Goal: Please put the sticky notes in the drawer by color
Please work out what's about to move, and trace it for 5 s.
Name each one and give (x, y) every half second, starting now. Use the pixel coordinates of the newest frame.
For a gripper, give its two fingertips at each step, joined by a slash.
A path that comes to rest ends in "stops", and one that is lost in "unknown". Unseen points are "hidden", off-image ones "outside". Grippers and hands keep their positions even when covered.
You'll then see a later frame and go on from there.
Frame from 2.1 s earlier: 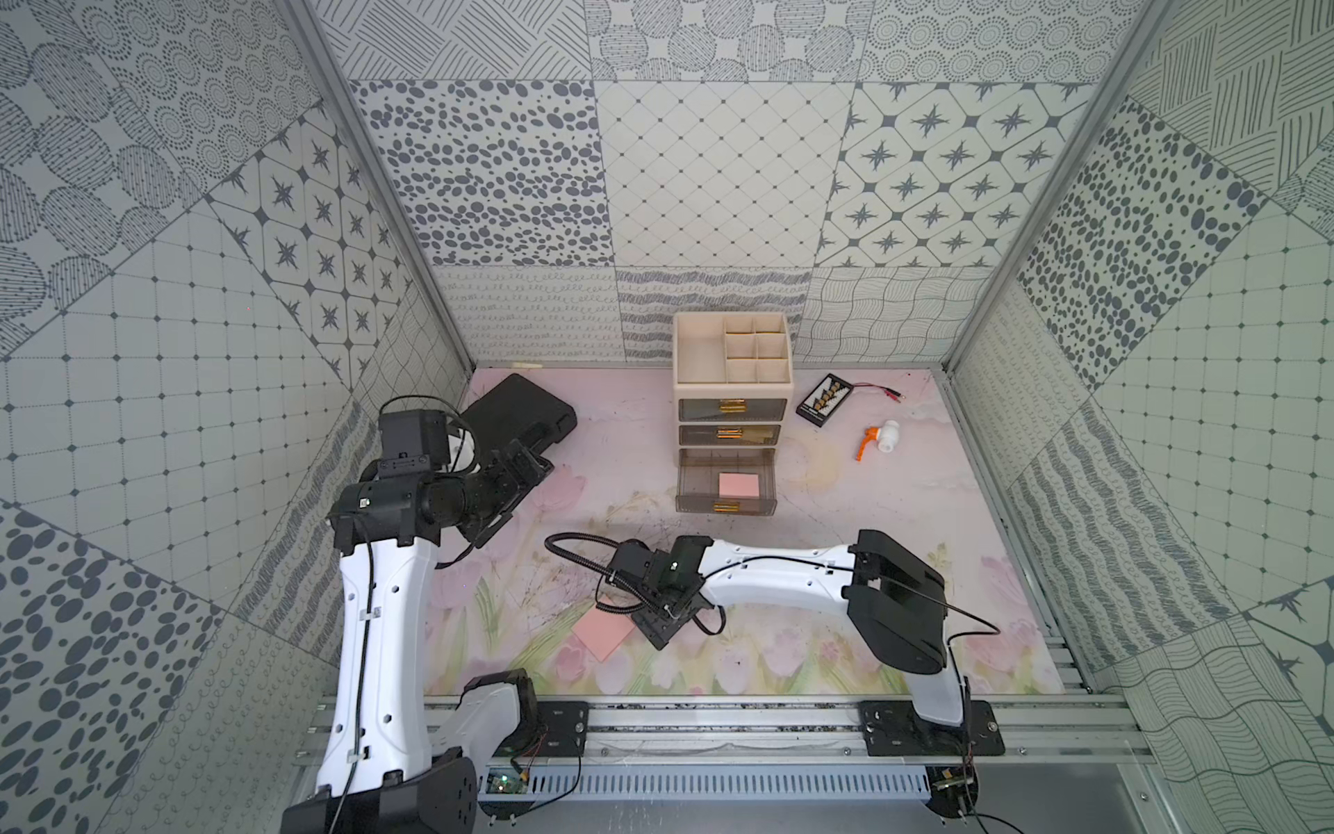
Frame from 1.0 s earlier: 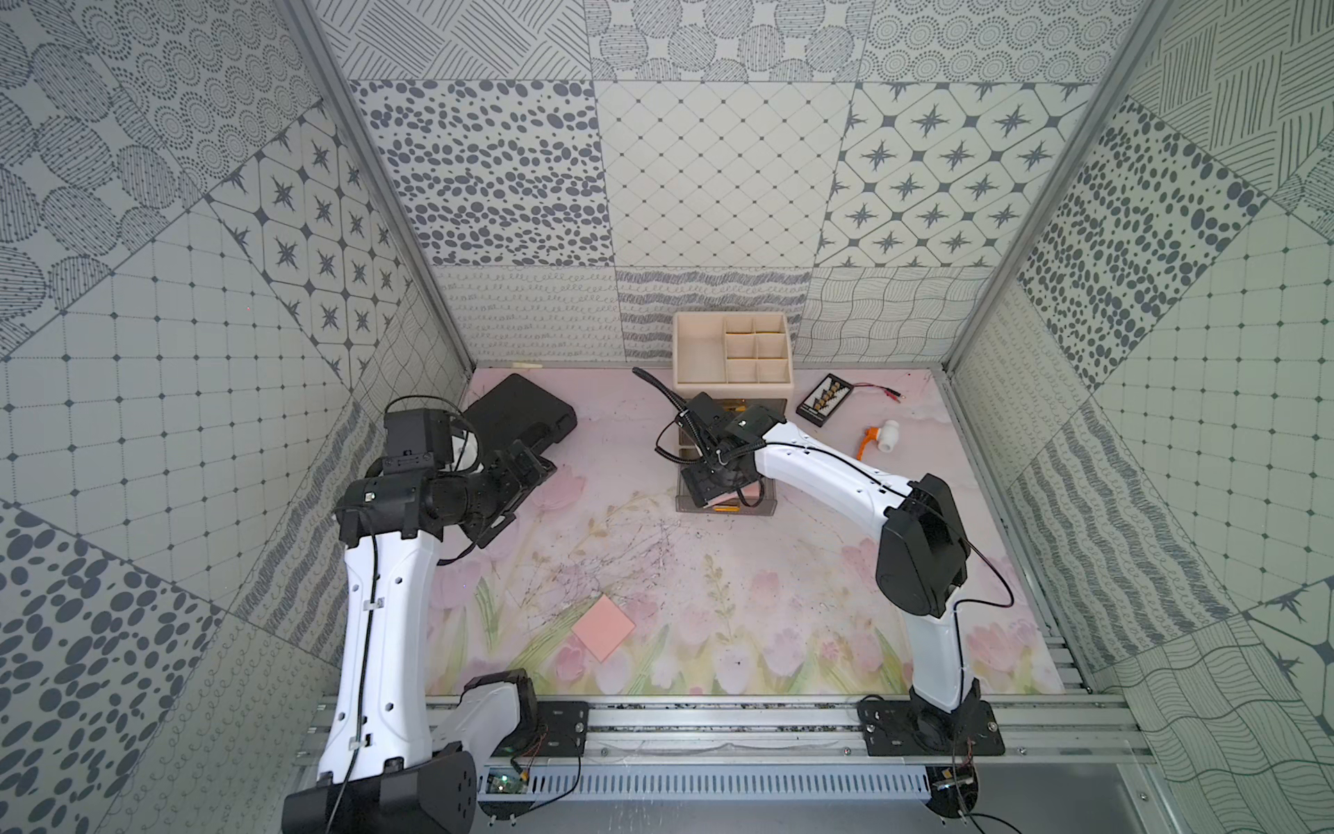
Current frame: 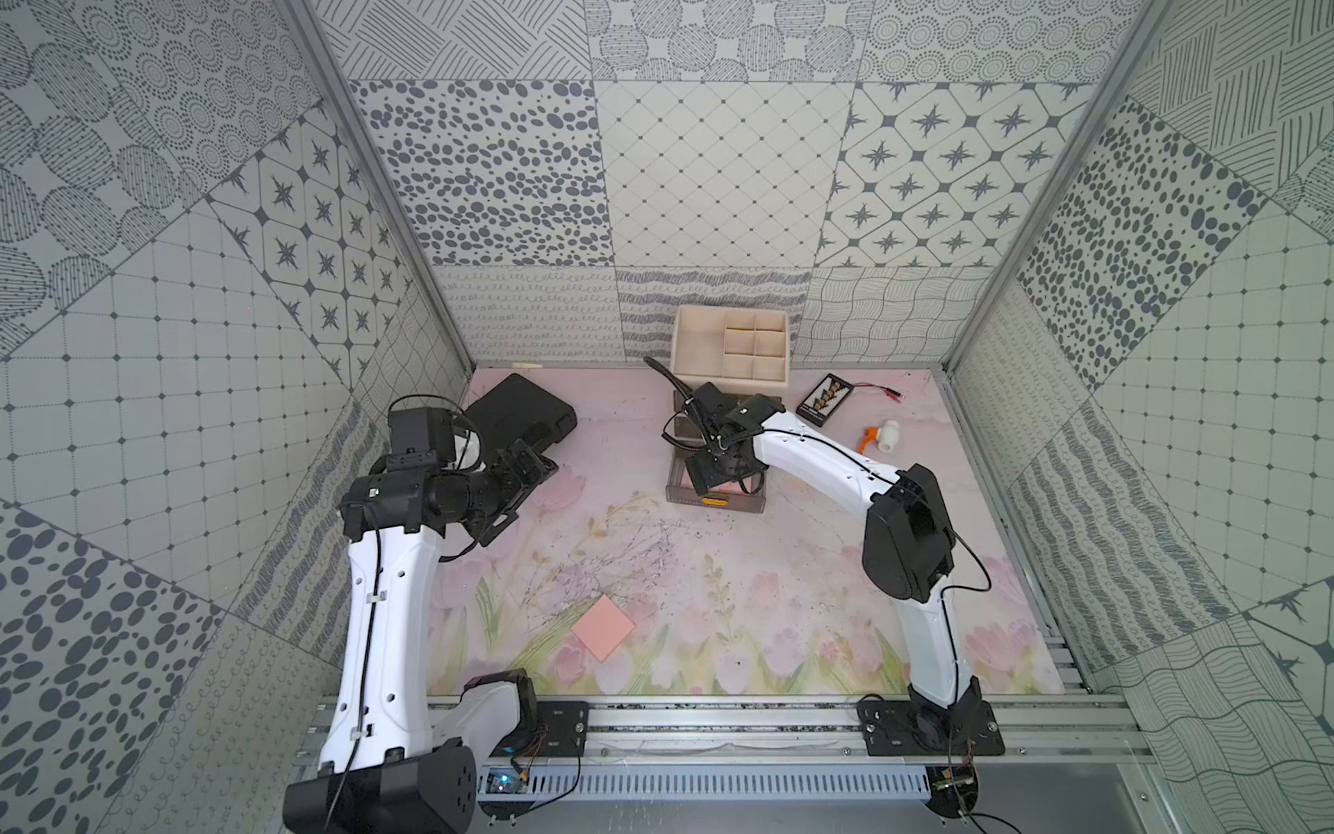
robot's left gripper: (516, 512)/(554, 467) (508, 498)/(544, 450) (487, 484)/(515, 429) (490, 479)/(515, 423) (491, 481)/(516, 425) (495, 482)/(519, 429) (514, 474)/(534, 423) (529, 472)/(546, 421) (541, 477)/(561, 428) (545, 485)/(570, 438) (545, 492)/(572, 446)
robot's right gripper: (700, 484)/(742, 468) (643, 531)/(687, 504) (611, 633)/(652, 592) (589, 646)/(628, 603) (581, 651)/(620, 607) (587, 652)/(624, 610) (594, 645)/(625, 609) (613, 635)/(641, 603) (649, 579)/(681, 551) (698, 513)/(733, 493) (709, 482)/(744, 469)

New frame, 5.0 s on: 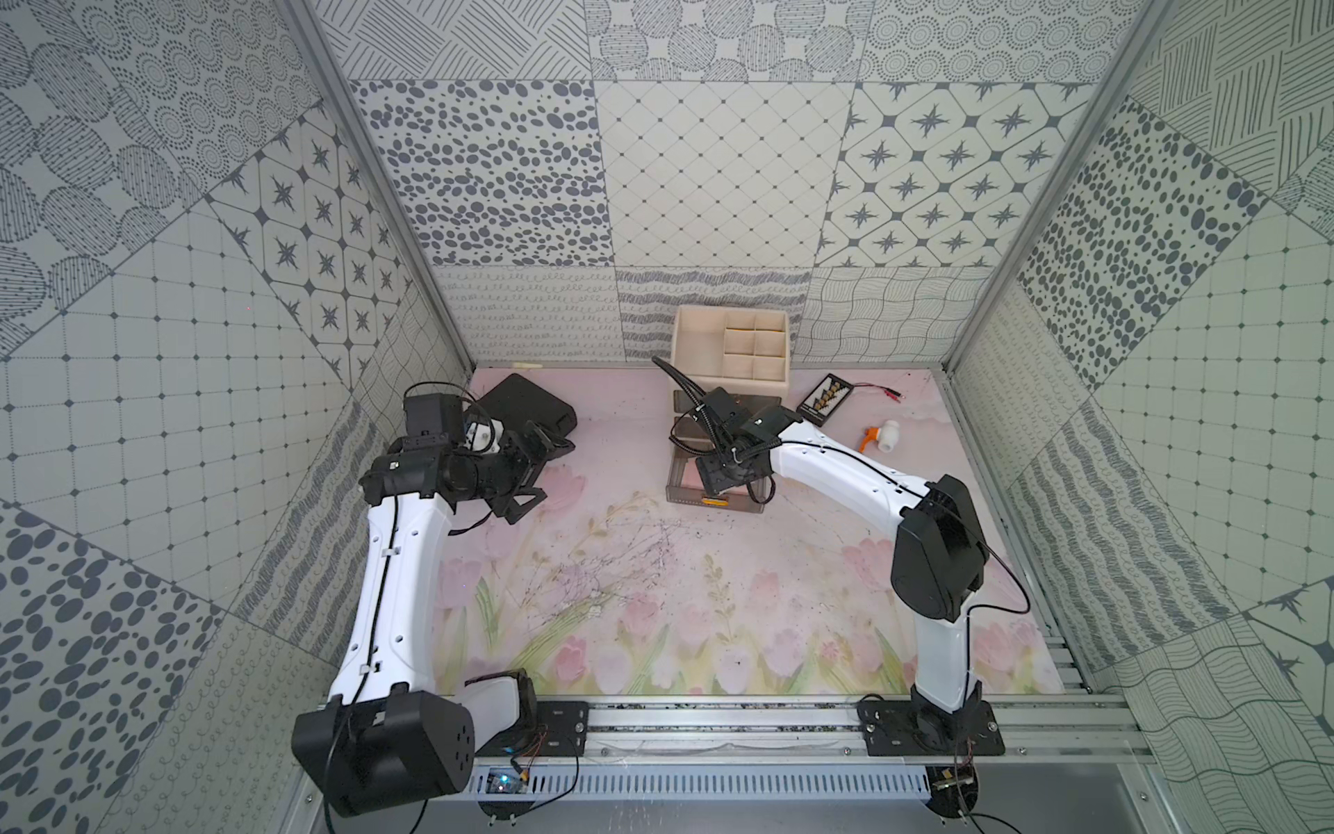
pink sticky note pad: hidden (732, 480) (733, 478) (737, 476) (740, 474) (748, 469) (748, 469) (748, 469) (751, 468) stops
robot's left gripper: (545, 492)/(571, 446) (547, 495)/(573, 449) (547, 495)/(573, 450) (589, 497)/(606, 478) (642, 515)/(643, 514) (672, 514)/(674, 513) (688, 497)/(690, 497) (696, 499)/(697, 499) (705, 497)/(706, 497) (722, 489)/(723, 489) (734, 501)/(736, 501)
robot's right gripper: (709, 481)/(745, 468) (716, 480)/(752, 469) (716, 482)/(760, 469) (745, 424)/(779, 416) (767, 367)/(816, 364) (781, 350)/(820, 351) (778, 359)/(807, 360) (785, 359)/(791, 359) stops

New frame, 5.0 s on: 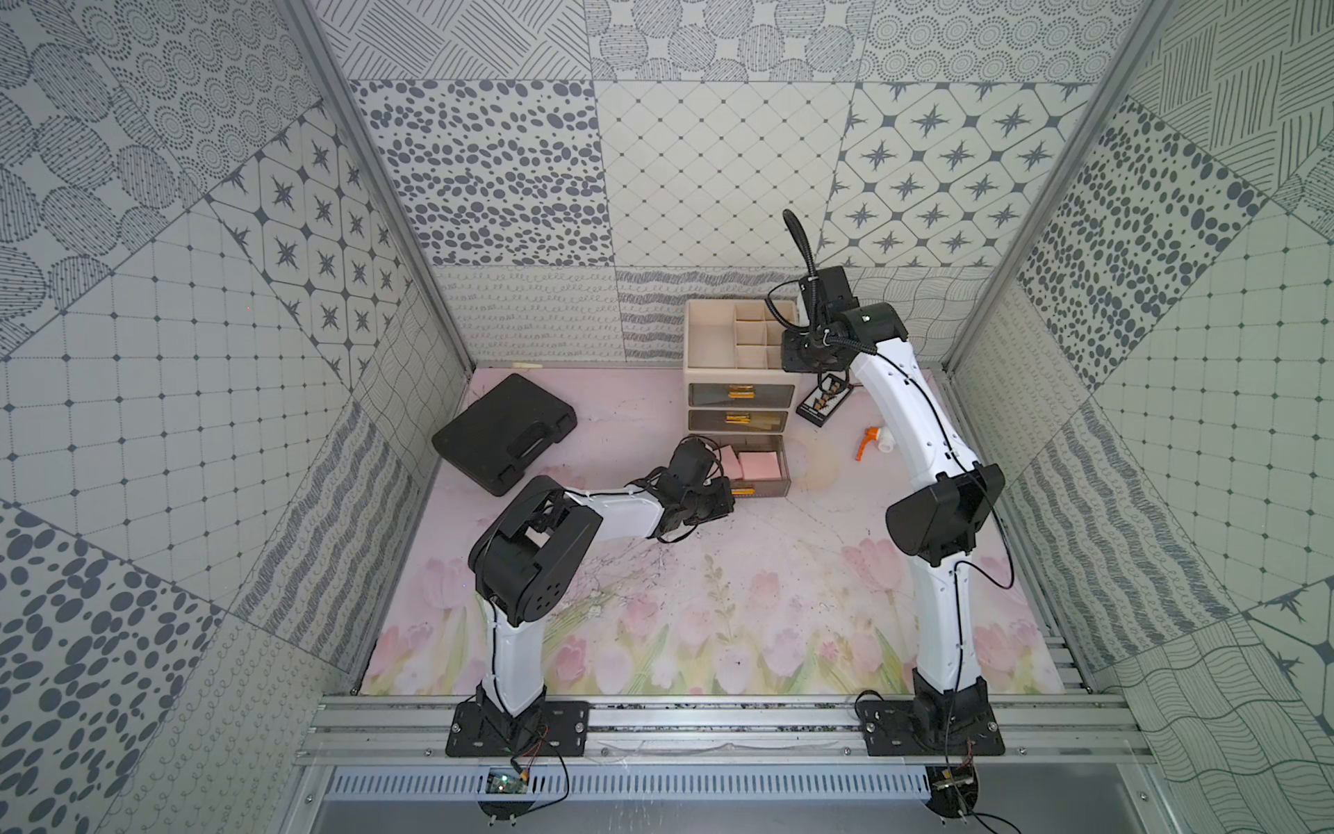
robot's left gripper: (734, 501)/(736, 501) (743, 511)/(745, 510) (756, 496)/(758, 496) (750, 477)/(751, 477) (745, 455)/(747, 455) (726, 489)/(728, 488) (727, 488)/(728, 487) (730, 473)/(732, 472) (732, 465)/(733, 464) stops

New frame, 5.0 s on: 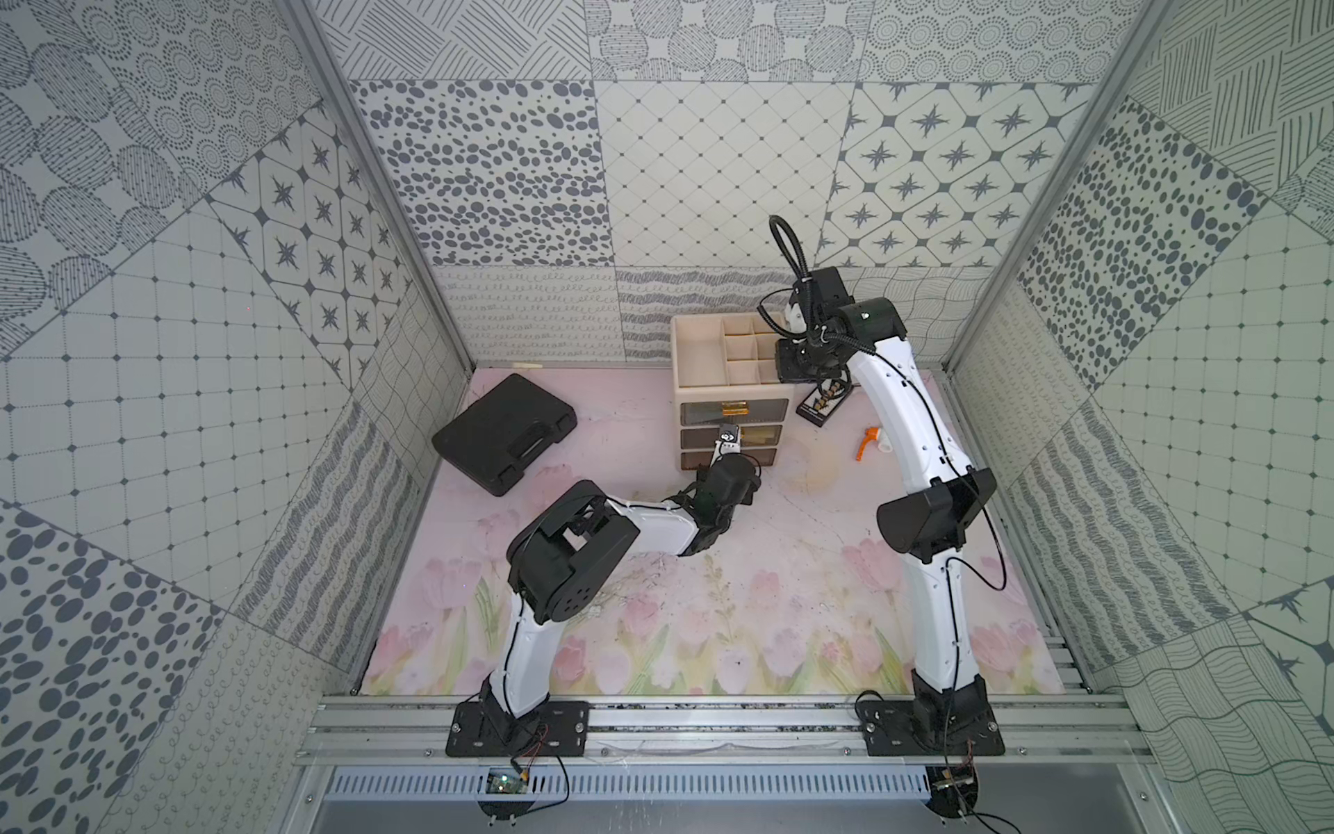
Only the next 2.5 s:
robot's left gripper: (735, 458)/(736, 458) (744, 427)/(748, 428) (672, 429)/(684, 427) (578, 452)/(617, 437) (541, 501)/(579, 491) (542, 508)/(579, 505)
robot's right gripper: (781, 375)/(786, 375) (770, 381)/(794, 382) (786, 364)/(821, 365) (829, 401)/(888, 402) (822, 460)/(876, 453) (853, 470)/(905, 472)

